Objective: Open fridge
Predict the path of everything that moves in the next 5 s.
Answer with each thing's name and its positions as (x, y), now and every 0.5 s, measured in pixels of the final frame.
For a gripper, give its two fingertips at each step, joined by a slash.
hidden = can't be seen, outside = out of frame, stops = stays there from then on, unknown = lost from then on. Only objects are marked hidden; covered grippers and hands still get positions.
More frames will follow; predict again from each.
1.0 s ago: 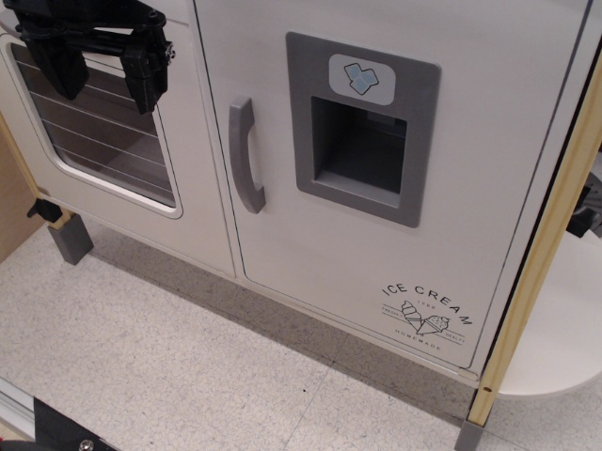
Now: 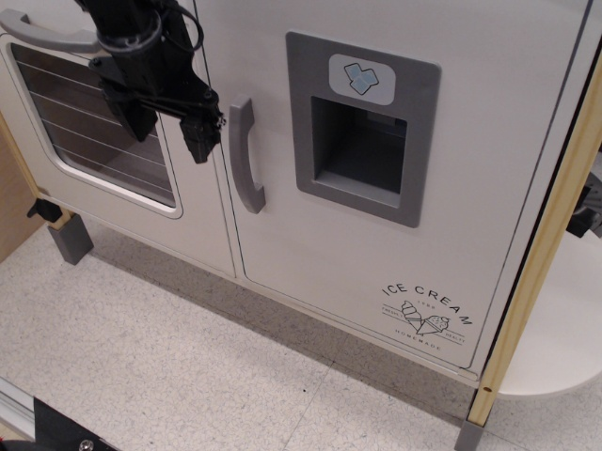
white toy fridge door: (380, 156) (380, 156) (380, 156) (377, 159) (365, 173) (360, 177) (364, 173) (364, 173) (359, 177) (348, 187) (335, 201)
black robot gripper: (141, 141)/(200, 163) (177, 133)/(233, 152) (215, 140)/(240, 148) (215, 152)/(236, 158) (191, 191)/(213, 198) (55, 196)/(102, 216) (0, 142)/(60, 143) (73, 141)/(138, 134) (134, 139)/(195, 130) (100, 153)/(169, 146) (19, 174)/(99, 171)

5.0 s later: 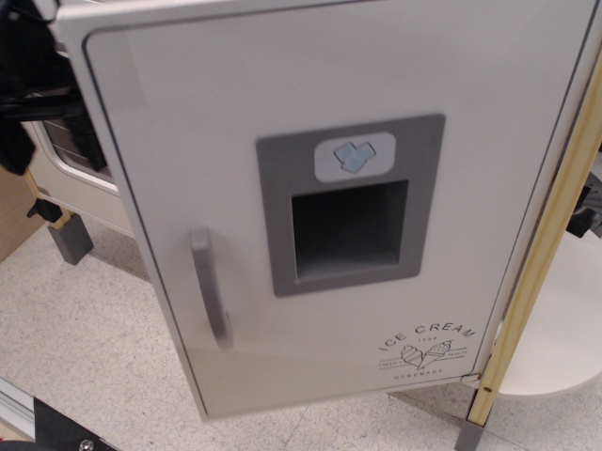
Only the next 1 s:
white toy fridge door: (335, 201) (340, 238) (354, 261)
black robot gripper: (19, 174)/(99, 171) (0, 204)/(67, 218) (0, 244)/(70, 265)

